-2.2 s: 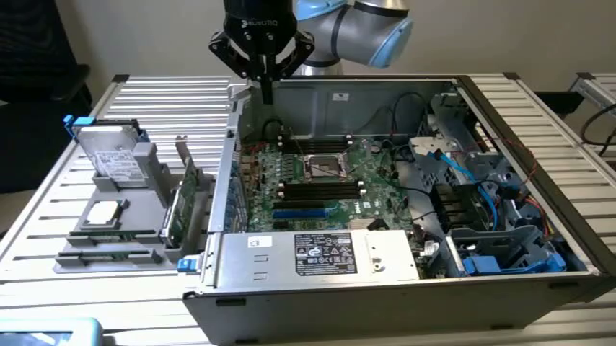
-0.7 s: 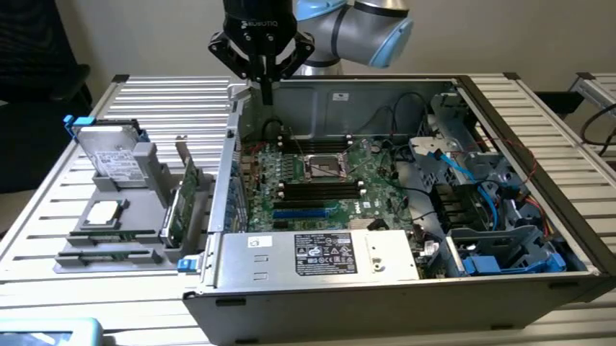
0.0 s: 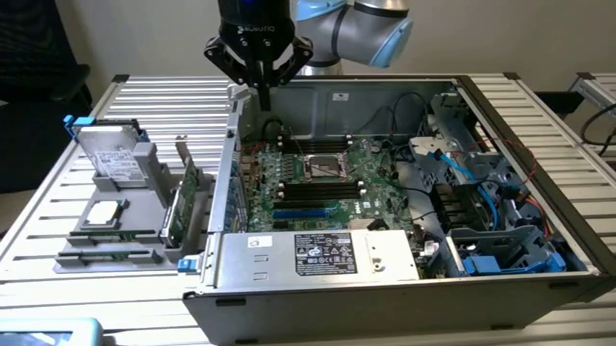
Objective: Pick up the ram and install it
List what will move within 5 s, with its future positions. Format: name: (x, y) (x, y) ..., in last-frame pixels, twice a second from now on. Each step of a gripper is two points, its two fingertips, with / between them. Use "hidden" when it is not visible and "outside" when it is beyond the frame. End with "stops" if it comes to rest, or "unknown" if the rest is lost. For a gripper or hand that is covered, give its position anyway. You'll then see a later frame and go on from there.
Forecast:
gripper: (265, 107)/(265, 107) (259, 108)/(258, 108) (246, 109)/(246, 109) (237, 111)/(237, 111) (229, 113)/(229, 113) (216, 117)/(216, 117) (205, 123)/(205, 123) (197, 133)/(196, 133) (186, 141)/(185, 141) (171, 148)/(170, 148) (152, 154)/(151, 154)

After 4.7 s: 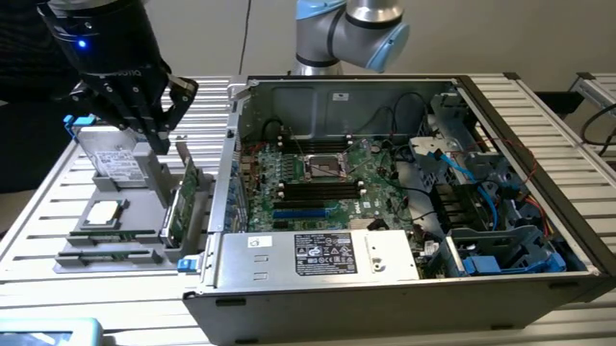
gripper: (163, 150)/(163, 150) (144, 155)/(144, 155) (127, 160)/(127, 160) (111, 164)/(110, 164) (100, 170)/(99, 170) (90, 175)/(90, 175) (86, 177)/(85, 177) stops

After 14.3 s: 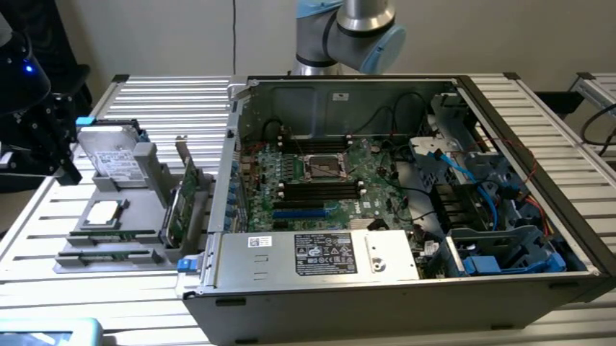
gripper: (73, 182)/(73, 182) (74, 181)/(72, 183) (78, 174)/(68, 190) (80, 177)/(70, 193) (82, 182)/(73, 198) (82, 189)/(73, 205) (83, 197)/(74, 214) (86, 202)/(78, 219) (90, 206)/(82, 223) (93, 209)/(86, 226) (96, 213)/(89, 229)

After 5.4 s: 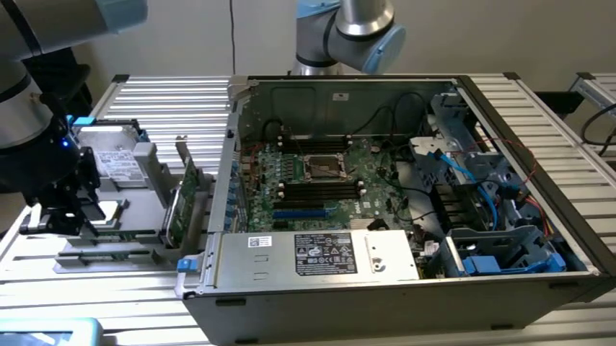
gripper: (97, 218)/(91, 234) (103, 223)/(97, 240) (106, 228)/(100, 244) (108, 232)/(102, 248) (112, 235)/(107, 251) (115, 239)/(109, 255) (117, 242)/(112, 258) (119, 245)/(114, 260) (121, 247)/(116, 263) (120, 249)/(116, 262) (116, 252)/(116, 254)

